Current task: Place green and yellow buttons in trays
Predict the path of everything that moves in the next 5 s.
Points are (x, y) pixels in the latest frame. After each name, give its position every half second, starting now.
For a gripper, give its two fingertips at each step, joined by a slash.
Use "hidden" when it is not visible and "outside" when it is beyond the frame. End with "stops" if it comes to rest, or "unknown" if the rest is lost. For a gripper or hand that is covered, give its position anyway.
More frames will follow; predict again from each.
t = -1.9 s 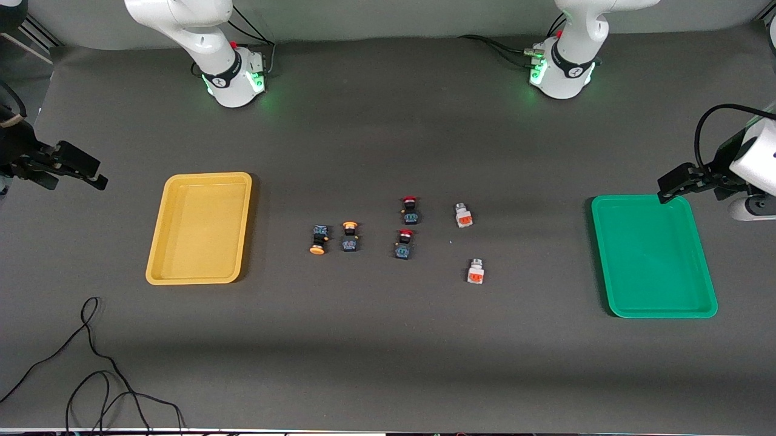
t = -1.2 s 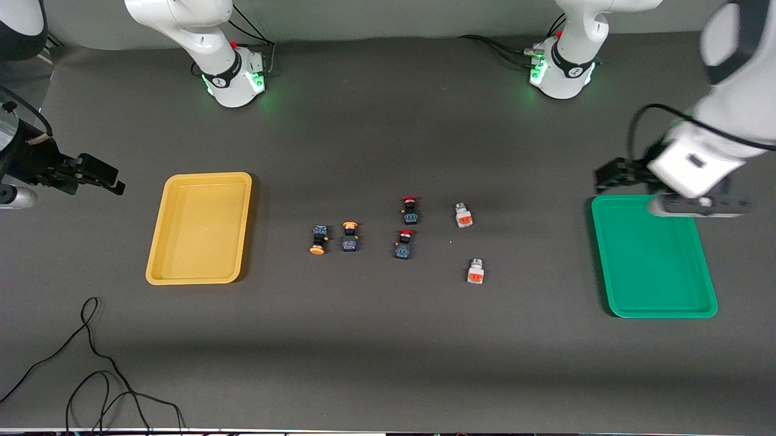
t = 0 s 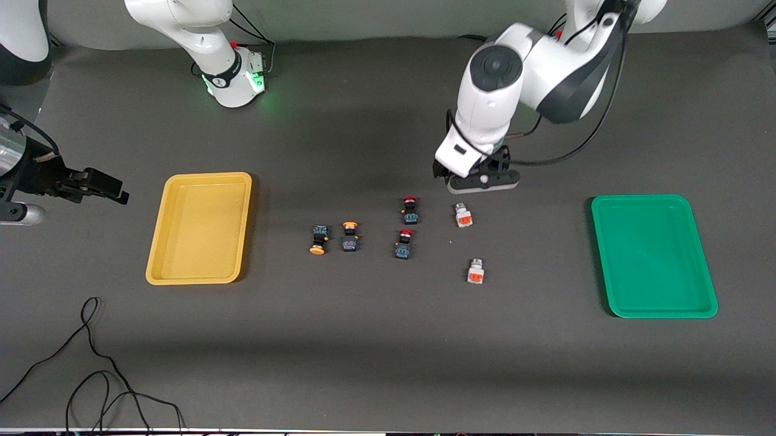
black button with yellow cap: (319, 239) (319, 239) (319, 239) (319, 239) (319, 239) (319, 239) (320, 240) (320, 241) (259, 233) (219, 232) (210, 231)
white and orange button: (463, 216) hidden hidden hidden hidden hidden (674, 208) (659, 244) (639, 258) (635, 258) (631, 258)
robot's left gripper: (447, 181)/(486, 177) (448, 211)/(481, 210) (448, 219)/(478, 218) (452, 222)/(468, 221) (460, 216)/(475, 213) (512, 197)/(531, 195) (651, 216)/(670, 218) (646, 253)/(662, 256) (626, 266)/(641, 268) (628, 265)/(643, 266) (620, 265)/(644, 265)
robot's right gripper: (84, 199)/(126, 200) (131, 201)/(172, 202) (223, 217)/(260, 221) (280, 233)/(314, 238) (298, 244)/(329, 249) (303, 243)/(333, 248) (312, 242)/(331, 245) (317, 246)/(328, 248) (253, 239)/(265, 239) (205, 236)/(217, 235) (207, 240)/(218, 239)

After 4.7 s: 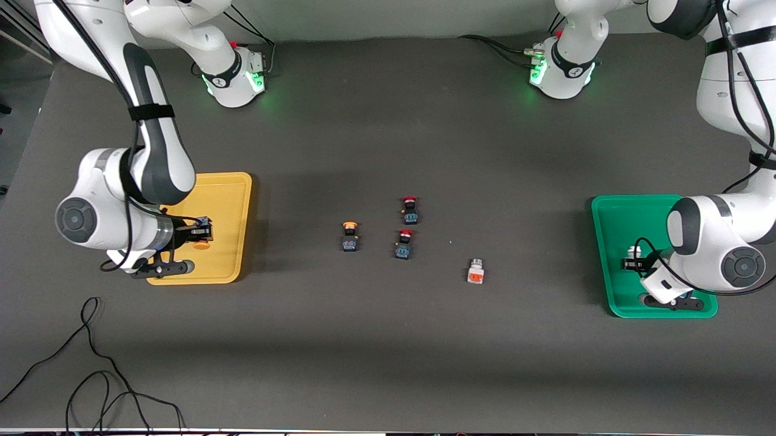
black button with yellow cap: (349, 236) (349, 236) (349, 236) (349, 236) (349, 236) (350, 236) (350, 236) (350, 236) (307, 234) (252, 230) (198, 227)
white and orange button: (475, 271) (475, 271) (475, 271) (475, 271) (475, 271) hidden hidden hidden hidden hidden (697, 218)
robot's left gripper: (625, 264)/(641, 265) (626, 268)/(660, 268) (683, 249)/(727, 246) (565, 251)/(608, 255) (482, 240)/(522, 242) (467, 264)/(502, 265) (464, 272)/(497, 275) (464, 277)/(493, 280) (469, 278)/(483, 279) (493, 251)/(511, 252) (635, 231)/(655, 234)
robot's right gripper: (200, 239)/(212, 238) (209, 238)/(220, 237) (206, 238)/(225, 236) (200, 232)/(231, 228) (272, 226)/(305, 227) (328, 241)/(359, 245) (335, 240)/(365, 243) (342, 240)/(358, 242) (339, 246)/(352, 248) (259, 237)/(273, 240) (186, 232)/(201, 231)

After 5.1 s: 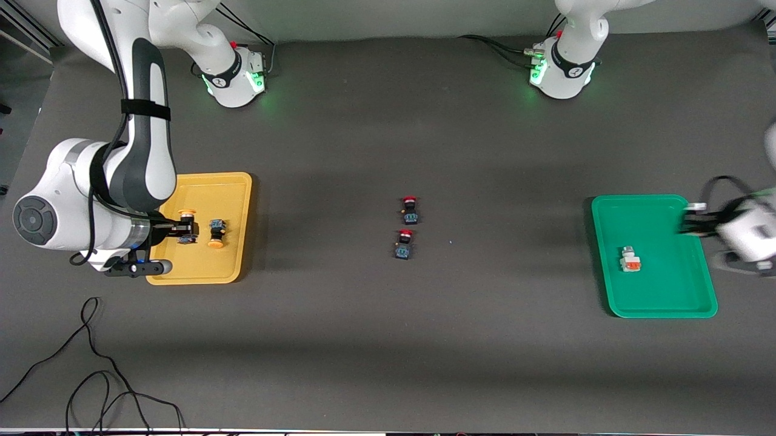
white and orange button: (697, 218) (694, 235) (691, 251) (688, 255) stops
robot's left gripper: (675, 229)/(695, 233) (702, 249)/(720, 253) (676, 264)/(691, 267) (677, 261)/(704, 266) (705, 263)/(747, 269) (751, 220)/outside (711, 201)/(770, 218) (683, 201)/(742, 219) (678, 203)/(737, 217) (673, 205)/(730, 207) (668, 204)/(723, 205)
robot's right gripper: (183, 232)/(197, 231) (164, 237)/(178, 235) (169, 240)/(183, 238) (184, 243)/(197, 241) (177, 244)/(196, 241) (139, 242)/(169, 237) (64, 216)/(98, 210) (73, 199)/(115, 201) (89, 202)/(131, 204) stops

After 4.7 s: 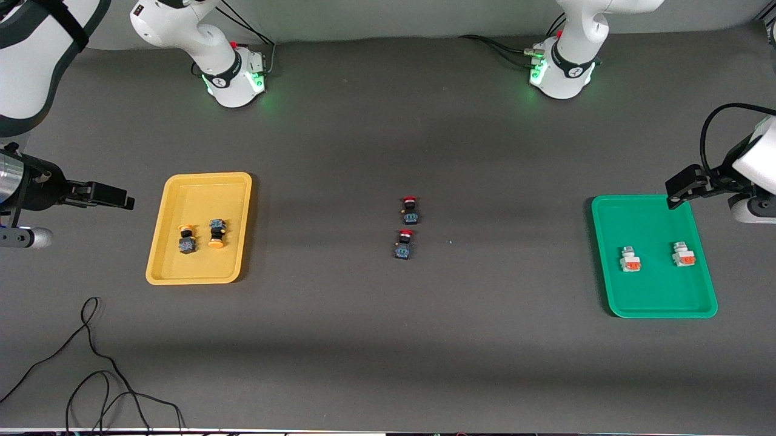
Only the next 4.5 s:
robot's right gripper: (88, 202)/(131, 204) (86, 214)/(129, 214) (70, 217)/(111, 214) (63, 212)/(105, 206) (61, 211)/(104, 206) (55, 209)/(98, 203) (68, 195)/(110, 188) (80, 191)/(125, 188) (72, 198)/(118, 196) (73, 199)/(119, 197)

